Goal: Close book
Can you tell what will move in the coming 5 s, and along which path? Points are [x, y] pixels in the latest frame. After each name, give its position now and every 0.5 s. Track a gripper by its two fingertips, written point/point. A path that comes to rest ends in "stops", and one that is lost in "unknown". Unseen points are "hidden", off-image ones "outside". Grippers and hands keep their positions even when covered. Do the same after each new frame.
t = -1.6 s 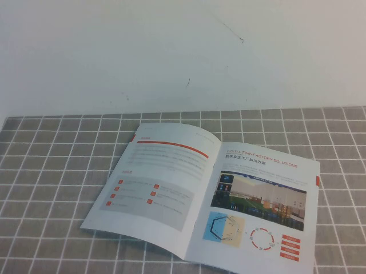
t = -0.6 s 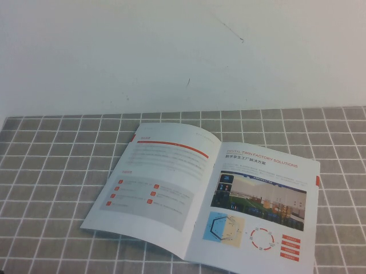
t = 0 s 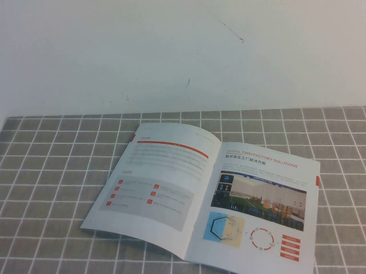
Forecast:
white printed booklet: [204, 197] [204, 197] [204, 197] [204, 197] [204, 197] [204, 197] [206, 197] [223, 197] [247, 202] [251, 207] [251, 207]
left gripper: outside outside outside [38, 179]/[42, 220] [69, 172]/[71, 201] [100, 165]/[100, 181] [127, 160]/[125, 169] [150, 161]/[147, 176] [203, 145]/[203, 151] [204, 129]/[204, 135] [139, 114]/[129, 129]

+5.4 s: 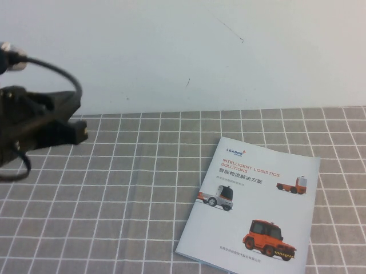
left gripper: [79, 100]/[86, 132] [48, 141]/[41, 245] [17, 207]/[9, 273] [22, 214]/[14, 273] outside outside outside outside outside outside outside

